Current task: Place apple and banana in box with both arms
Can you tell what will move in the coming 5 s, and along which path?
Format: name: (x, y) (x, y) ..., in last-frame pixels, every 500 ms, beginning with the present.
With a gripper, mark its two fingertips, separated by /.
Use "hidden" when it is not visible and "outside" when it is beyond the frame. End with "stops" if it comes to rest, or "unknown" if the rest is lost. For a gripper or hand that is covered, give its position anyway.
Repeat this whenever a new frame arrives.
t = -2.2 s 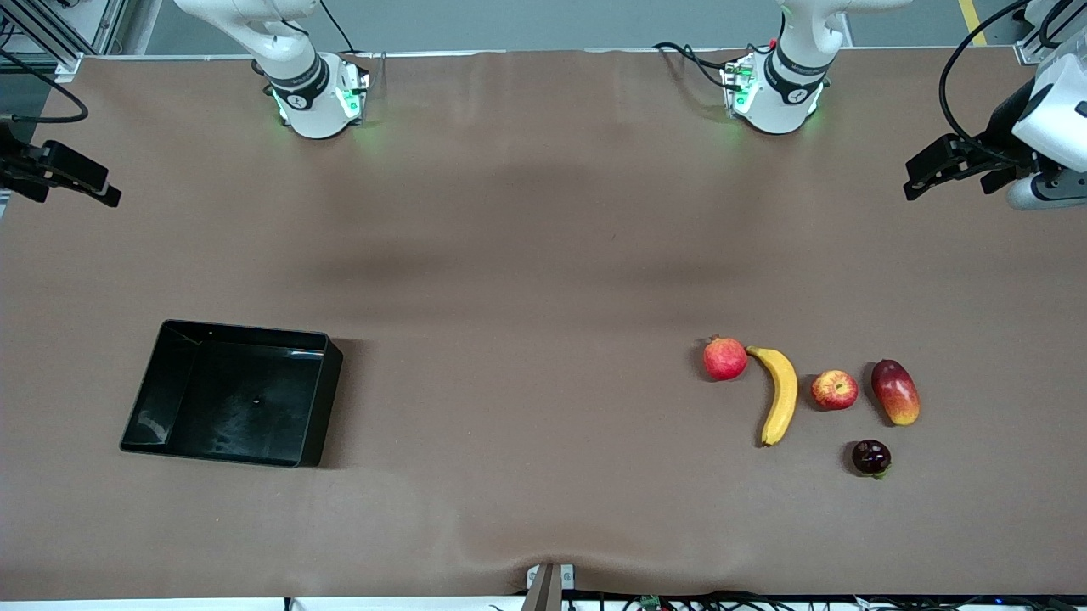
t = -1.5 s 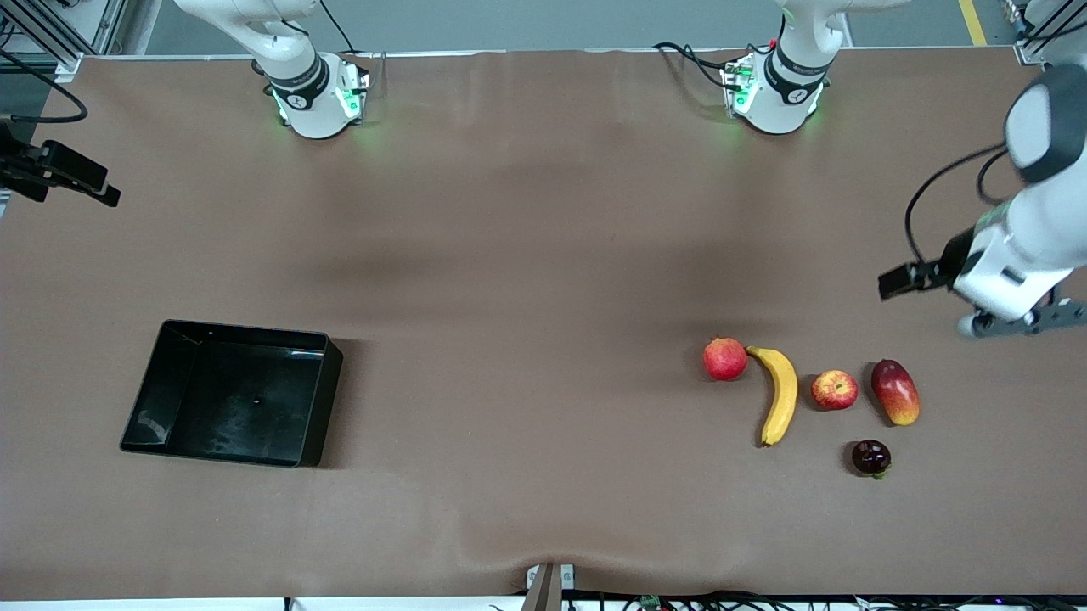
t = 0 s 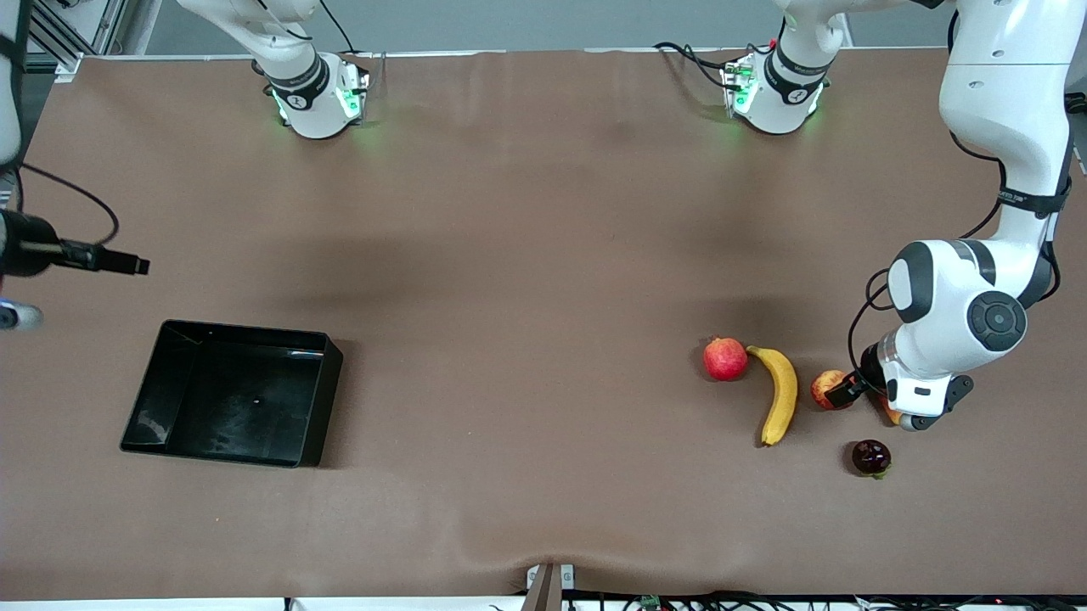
black box: (233, 392) (233, 392) (233, 392) (233, 392) (234, 392) (246, 393) (362, 382) (451, 360) (520, 336) (590, 312) (594, 311)
red-yellow apple: (834, 390) (834, 390) (835, 389) (819, 373) (792, 346) (775, 333) (764, 327) (735, 321) (702, 315) (668, 309) hidden
robot's left gripper: (832, 397)/(865, 368) (821, 401)/(853, 374) (823, 398)/(848, 379) (812, 381)/(839, 360) (780, 357)/(808, 332) (762, 346)/(793, 323) (752, 337)/(784, 314) (747, 335)/(779, 312) (713, 323)/(747, 303) (657, 320)/(687, 297) (620, 319)/(646, 297)
robot's right gripper: (90, 257)/(145, 267) (120, 300)/(171, 310) (102, 357)/(147, 364) (123, 381)/(166, 384) (151, 390)/(170, 388) (156, 401)/(159, 400) (261, 396)/(264, 396) (442, 345)/(445, 345) (489, 314)/(492, 314) (504, 306)/(519, 307) (474, 313)/(519, 318)

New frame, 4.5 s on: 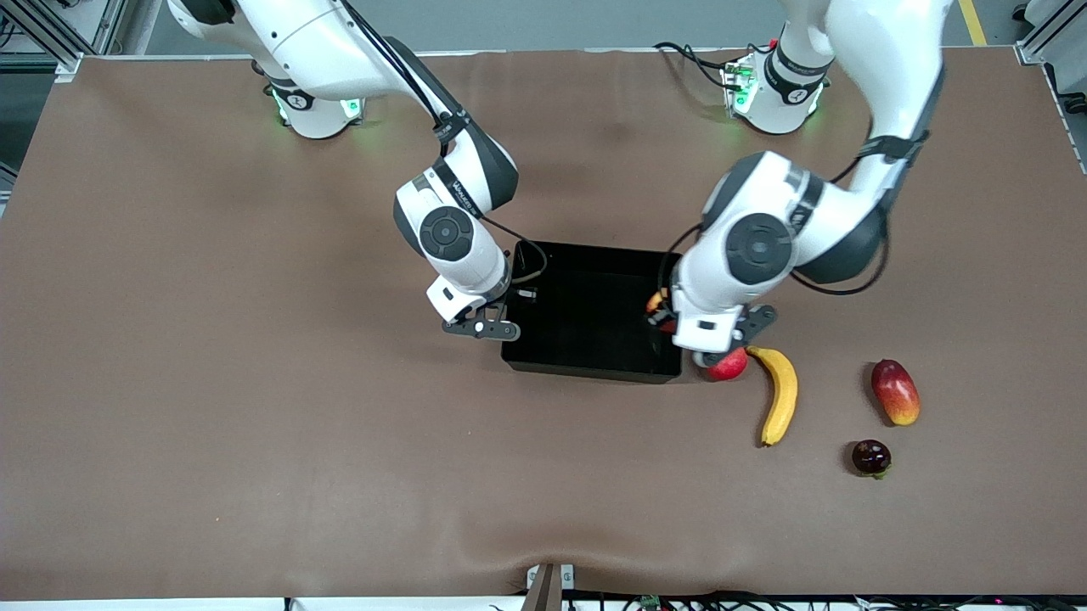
red-yellow apple: (666, 309) hidden hidden hidden hidden hidden (634, 297) stops
robot's left gripper: (652, 319)/(682, 296) (621, 318)/(647, 296) (624, 310)/(651, 292) (619, 304)/(649, 290) (618, 303)/(648, 290) (612, 306)/(650, 290) (615, 307)/(657, 289) (696, 327)/(742, 305) (817, 374)/(863, 362) (782, 376)/(828, 375) (776, 382)/(799, 381)
robot's right gripper: (502, 306)/(520, 308) (470, 314)/(515, 320) (347, 354)/(396, 358) (197, 318)/(250, 320) (86, 243)/(148, 247) (17, 194)/(84, 197) (19, 193)/(90, 195) (36, 212)/(104, 214) (34, 212)/(103, 215) (39, 213)/(108, 217) (49, 220)/(117, 223)

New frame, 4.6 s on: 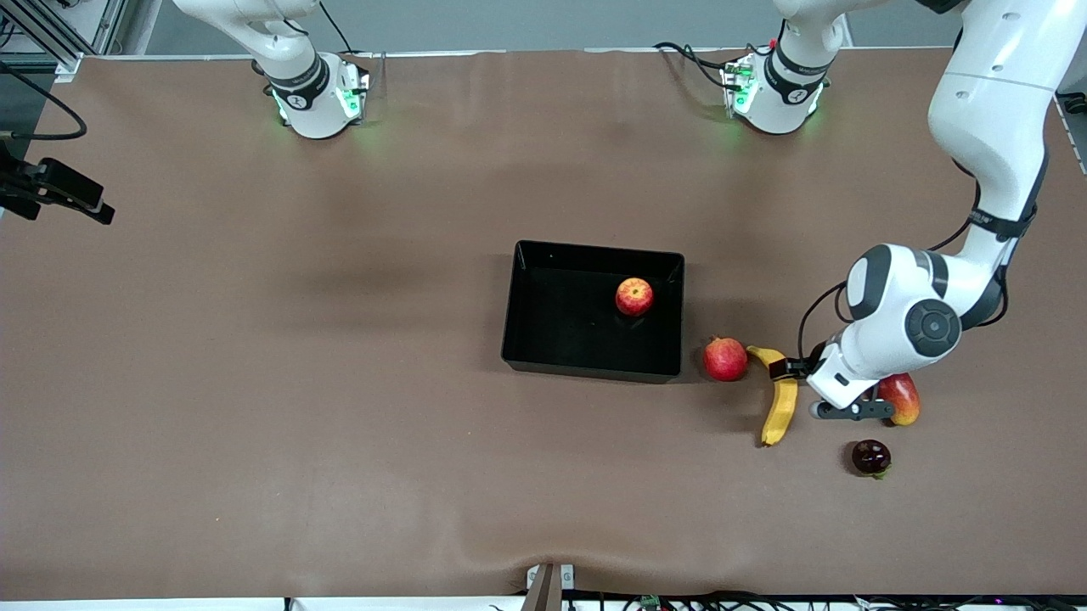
yellow banana: (778, 394) (783, 394) (747, 370) (696, 341) (616, 306) (584, 304) (571, 311) (564, 314) stops
robot's left gripper: (777, 377)/(821, 376) (782, 385)/(801, 384) (813, 373)/(834, 372) (690, 327)/(711, 325) (606, 288)/(626, 288) (584, 294)/(604, 293) (574, 301)/(593, 300) (563, 304)/(580, 303) (558, 311)/(591, 309) (602, 329)/(654, 320) (748, 337)/(805, 320)

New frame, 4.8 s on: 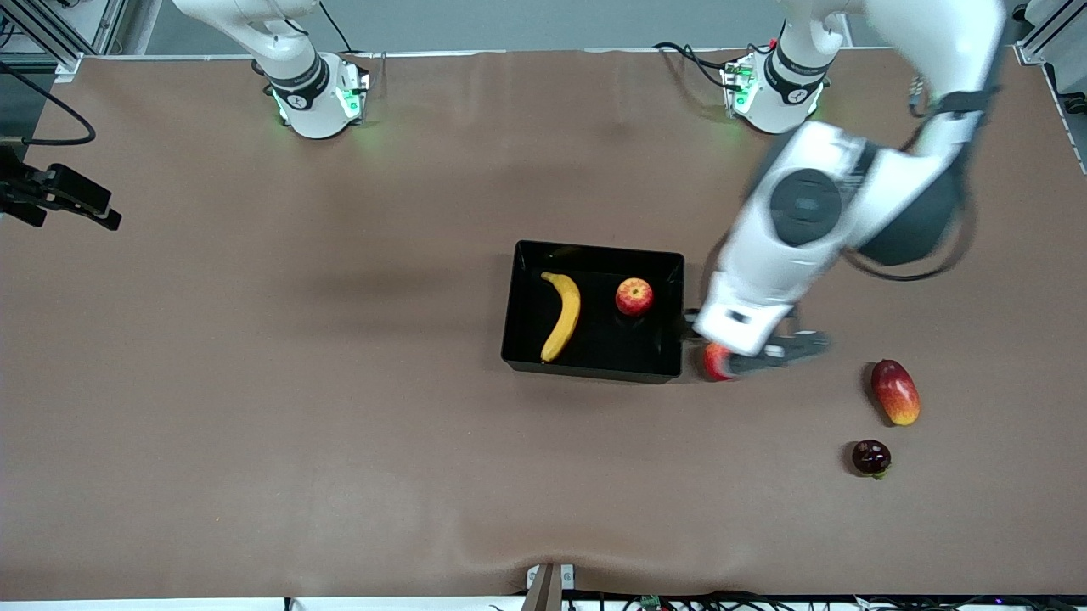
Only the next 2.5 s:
robot's left gripper: (693, 338)/(750, 324) (815, 316)/(880, 303) (878, 262)/(948, 254) (901, 215)/(973, 207) (907, 203)/(980, 197) (899, 193)/(971, 189)

